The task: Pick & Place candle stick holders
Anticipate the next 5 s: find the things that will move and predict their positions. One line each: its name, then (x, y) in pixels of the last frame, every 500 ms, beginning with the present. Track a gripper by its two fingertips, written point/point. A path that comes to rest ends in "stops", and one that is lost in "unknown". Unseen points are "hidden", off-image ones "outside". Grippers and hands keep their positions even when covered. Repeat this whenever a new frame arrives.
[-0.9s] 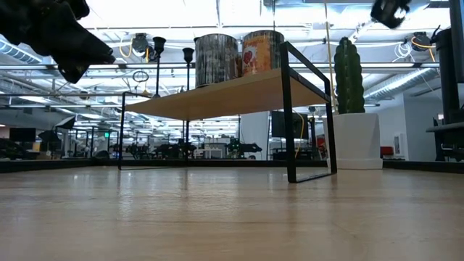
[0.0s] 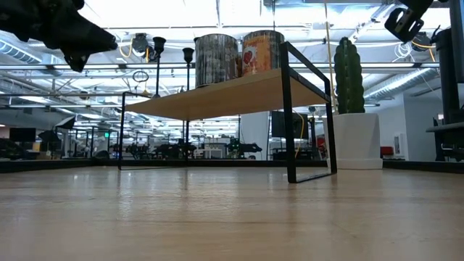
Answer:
robot's left gripper: (118, 46)/(115, 41) (115, 54)/(110, 48) (106, 44)/(101, 39) (110, 58)/(104, 53) (108, 57)/(103, 52) (110, 66)/(105, 62) (112, 65)/(107, 61) (109, 60)/(105, 57) (110, 82)/(106, 79) stops
robot's right gripper: outside outside outside outside (401, 11)/(401, 11) (409, 9)/(408, 10) (405, 21)/(404, 21) (412, 16)/(411, 16) (404, 20)/(403, 21) stops

